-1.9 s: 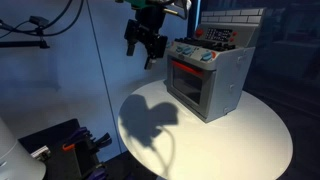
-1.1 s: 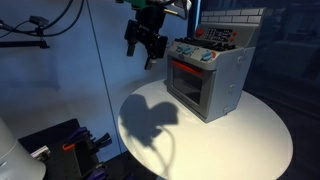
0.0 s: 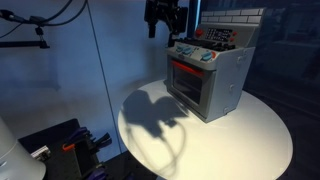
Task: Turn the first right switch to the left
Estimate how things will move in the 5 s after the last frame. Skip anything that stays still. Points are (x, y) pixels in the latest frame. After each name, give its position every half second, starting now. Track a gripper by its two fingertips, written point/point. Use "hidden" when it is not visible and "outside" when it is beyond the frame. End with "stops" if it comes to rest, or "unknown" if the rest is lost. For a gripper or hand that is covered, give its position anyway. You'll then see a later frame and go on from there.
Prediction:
gripper: (170, 47)/(152, 39) (189, 43)/(173, 37) (199, 46)/(185, 39) (202, 49)/(189, 41) (202, 50)/(189, 42) (203, 50)/(191, 41) (204, 52)/(194, 41) (204, 55)/(195, 42) (205, 55)/(196, 43) (208, 54)/(199, 41) (207, 55)/(198, 41)

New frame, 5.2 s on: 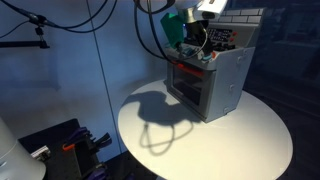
gripper: (206, 55)/(198, 41) (206, 56)/(198, 41) (206, 57)/(197, 42) (206, 55)/(198, 41) (207, 56)/(198, 42) (208, 57)/(203, 48) (208, 57)/(204, 50) (208, 55)/(206, 53) stops

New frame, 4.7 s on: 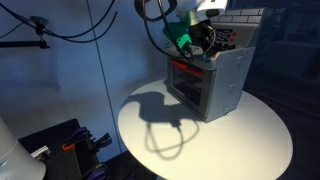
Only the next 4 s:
gripper: (208, 55)/(206, 53) (209, 55)/(206, 53) (209, 55)/(206, 54) (209, 54)/(206, 54) (214, 54)/(205, 53) (215, 55)/(197, 52) (202, 57)/(184, 53) (183, 59)/(168, 53) (162, 54)/(150, 47)

